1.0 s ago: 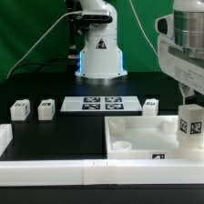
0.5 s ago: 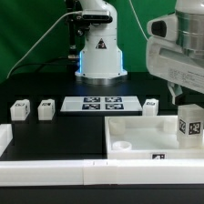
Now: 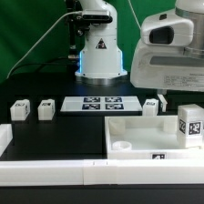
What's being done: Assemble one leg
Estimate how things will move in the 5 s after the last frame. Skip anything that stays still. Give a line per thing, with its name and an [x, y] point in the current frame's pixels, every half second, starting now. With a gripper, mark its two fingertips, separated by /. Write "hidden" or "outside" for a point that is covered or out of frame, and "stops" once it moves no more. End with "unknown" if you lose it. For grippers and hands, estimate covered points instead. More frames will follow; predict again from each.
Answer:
white table leg with tags: [191, 127] [191, 127] [191, 127] [190, 127] [191, 127] [192, 126] [193, 125] [193, 126] [191, 129] [189, 133] [189, 133]
white square tabletop: [155, 139] [155, 139] [155, 139] [154, 139] [154, 139] [155, 137] [155, 132] [155, 133] [154, 137] [152, 142] [152, 142]
gripper: [172, 111]/outside [170, 116]/outside [175, 115]/[202, 111] [180, 114]/[197, 112] [182, 112]/[201, 113] [187, 110]/outside [193, 109]/outside [198, 108]/outside [194, 106]/outside [184, 107]/outside [178, 112]/outside

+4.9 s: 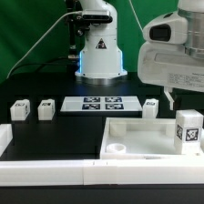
white table leg with tags: [189, 133] [189, 133] [189, 133] [189, 133] [190, 133] [191, 133] [193, 133] [193, 133] [194, 133] stops
white square tabletop: [152, 142] [152, 142] [152, 142] [152, 142] [152, 142] [154, 142] [156, 143] stops
gripper: [180, 111]/outside [167, 115]/outside [178, 120]/outside [176, 126]/outside [181, 125]/outside [187, 125]/outside [184, 124]/outside [183, 123]/[200, 126] [186, 122]/[196, 127] [192, 121]/[193, 127] [192, 121]/[195, 128]

